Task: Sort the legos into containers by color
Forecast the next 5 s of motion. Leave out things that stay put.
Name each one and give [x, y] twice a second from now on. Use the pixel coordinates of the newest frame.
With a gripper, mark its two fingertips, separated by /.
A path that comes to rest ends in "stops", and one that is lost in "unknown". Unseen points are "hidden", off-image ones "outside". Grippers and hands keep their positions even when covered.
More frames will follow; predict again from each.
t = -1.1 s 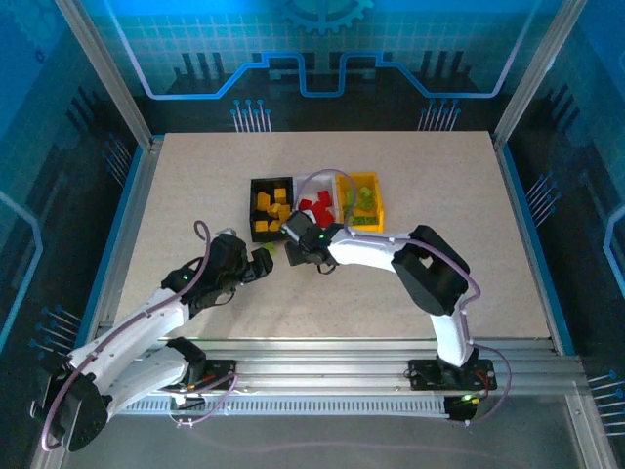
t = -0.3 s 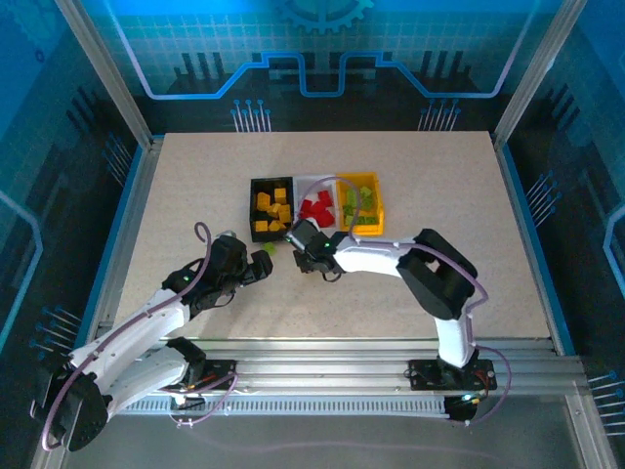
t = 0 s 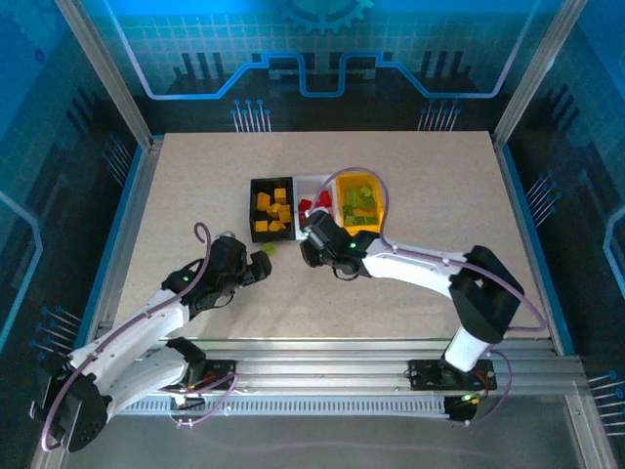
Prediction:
green lego brick: [269, 249] [269, 249] hidden hidden hidden hidden hidden hidden hidden hidden [369, 202]
robot's left gripper: [230, 267]/[261, 256] [229, 261]/[262, 250] [246, 253]/[276, 247] [259, 237]/[282, 233] [258, 246]/[280, 242] [258, 248]/[272, 246] [294, 244]/[303, 244] [358, 197]/[367, 197] [347, 191]/[380, 192] [229, 191]/[268, 186] [191, 216]/[226, 214]
robot's right gripper: [305, 242]/[315, 240] [302, 192]/[319, 192] [312, 201]/[337, 202] [325, 205]/[350, 206] [326, 209]/[351, 210] [327, 208]/[352, 210] [347, 210]/[372, 214] [389, 223]/[413, 231] [390, 225]/[417, 234] [393, 220]/[427, 232] [402, 222]/[436, 235]

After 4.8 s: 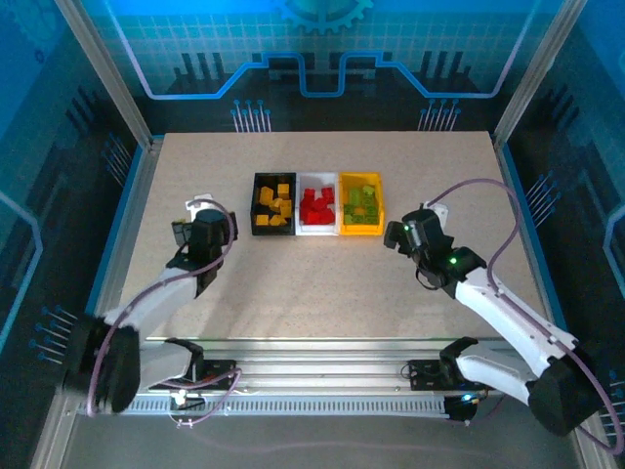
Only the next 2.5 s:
robot's right gripper: [397, 222]/[432, 235] [411, 219]/[446, 233] [438, 209]/[474, 222] [416, 220]/[449, 223] [408, 216]/[442, 216] [408, 216]/[442, 216]

